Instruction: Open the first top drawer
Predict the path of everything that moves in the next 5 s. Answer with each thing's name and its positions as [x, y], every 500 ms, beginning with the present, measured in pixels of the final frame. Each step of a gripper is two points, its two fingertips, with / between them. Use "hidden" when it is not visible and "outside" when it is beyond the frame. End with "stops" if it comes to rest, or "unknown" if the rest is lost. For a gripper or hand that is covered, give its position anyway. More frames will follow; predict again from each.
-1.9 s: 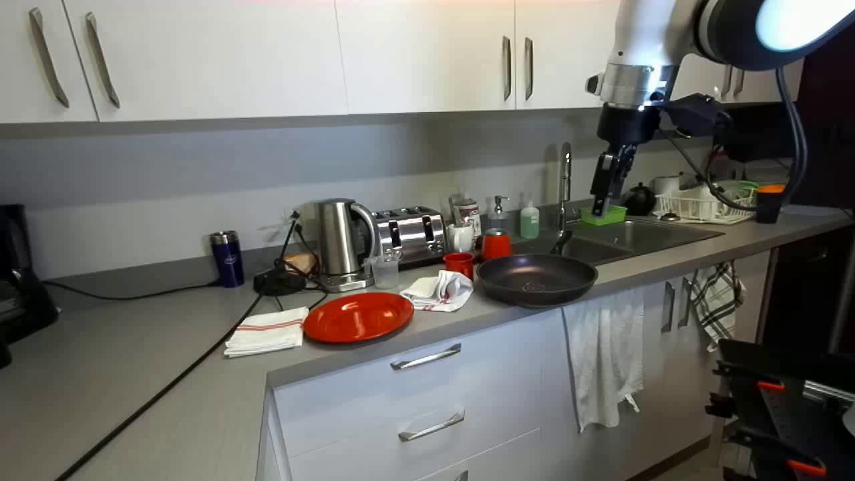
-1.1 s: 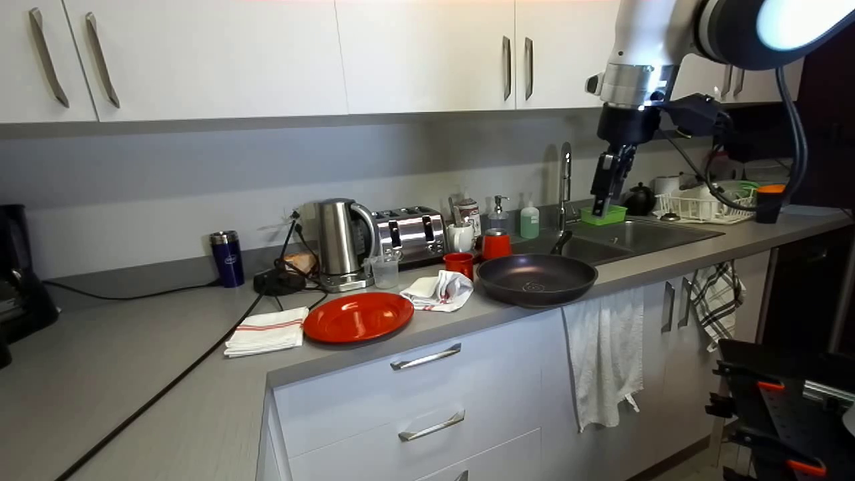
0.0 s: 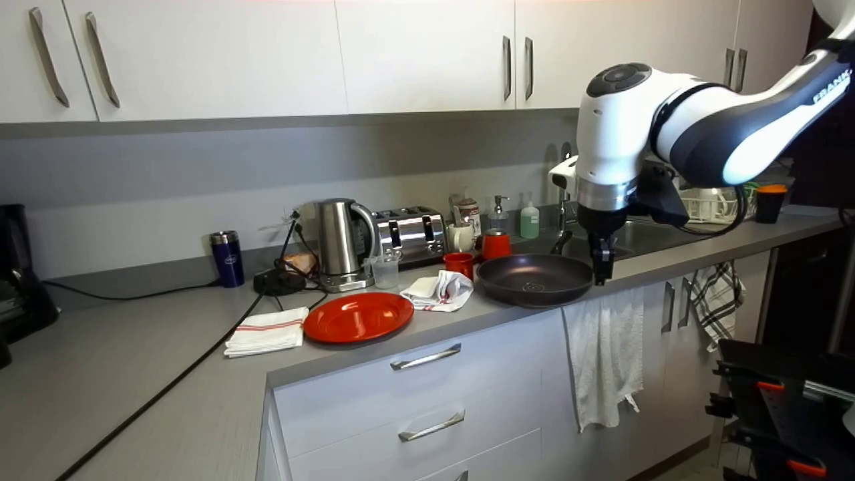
gripper: [588, 248]/[594, 282] [563, 241]/[573, 280] [538, 266]/[558, 306] [527, 285]/[550, 321] [509, 292]/[527, 331] [501, 312]/[517, 354] [497, 325]/[508, 368] [500, 337]/[510, 382] [496, 338]/[506, 383] [468, 365]/[481, 410] [455, 354]/[466, 394]

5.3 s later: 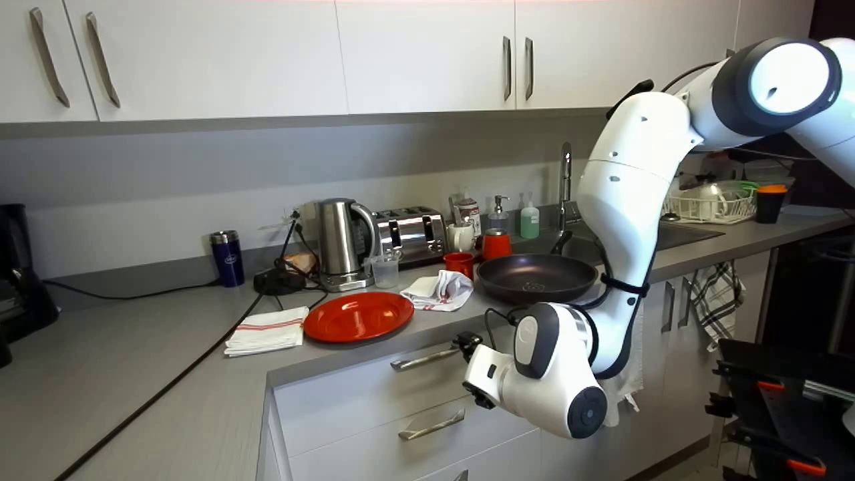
gripper: [452, 346]/[463, 384] [449, 349]/[457, 385] [440, 345]/[446, 381] [436, 346]/[441, 384] [438, 347]/[442, 384] [441, 348]/[445, 384] [438, 338]/[441, 374] [441, 342]/[444, 378] [443, 338]/[445, 373] [442, 344]/[443, 360] [441, 349]/[441, 355]

